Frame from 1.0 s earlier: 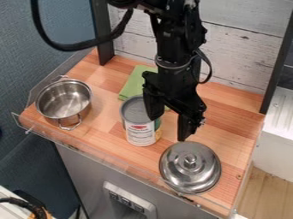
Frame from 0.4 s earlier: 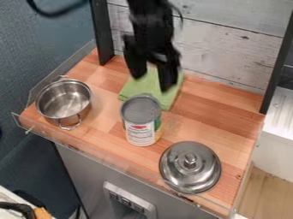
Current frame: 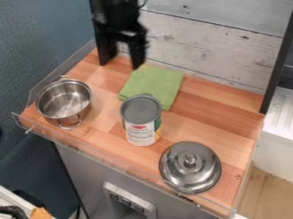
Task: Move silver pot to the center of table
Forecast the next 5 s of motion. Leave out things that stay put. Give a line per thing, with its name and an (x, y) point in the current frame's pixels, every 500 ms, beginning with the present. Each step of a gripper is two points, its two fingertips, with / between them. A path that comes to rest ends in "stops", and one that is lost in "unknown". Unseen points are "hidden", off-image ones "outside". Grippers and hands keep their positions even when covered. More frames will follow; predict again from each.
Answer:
silver pot: (64, 103) (64, 103) (63, 103) (65, 99) (90, 85) (158, 89) (214, 106) (207, 102) (176, 115) (187, 119) (194, 120)
can of corn: (141, 120) (141, 120) (141, 120) (141, 120) (141, 120) (151, 119) (176, 103) (177, 92) (141, 95) stops
green cloth: (152, 87) (152, 87) (152, 87) (152, 87) (152, 87) (152, 87) (152, 87) (152, 87) (130, 76) stops
silver lid: (190, 167) (190, 167) (190, 167) (190, 167) (190, 167) (190, 168) (193, 169) (193, 169) (193, 169) (198, 171) (201, 172)
black robot gripper: (105, 60)/(137, 69) (77, 86)/(103, 95) (74, 103)/(94, 110) (84, 105)/(91, 108) (106, 86)/(112, 89) (176, 95)/(182, 99) (235, 119)/(242, 125) (228, 115)/(234, 120) (193, 131)/(200, 136) (200, 123)/(212, 130) (205, 115)/(222, 125)

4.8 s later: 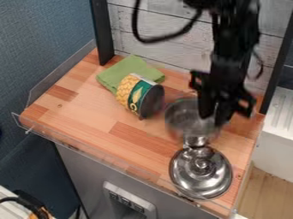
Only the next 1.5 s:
black robot gripper: (205, 118)/(219, 126) (205, 111)/(225, 122) (205, 103)/(232, 119) (205, 97)/(237, 116)

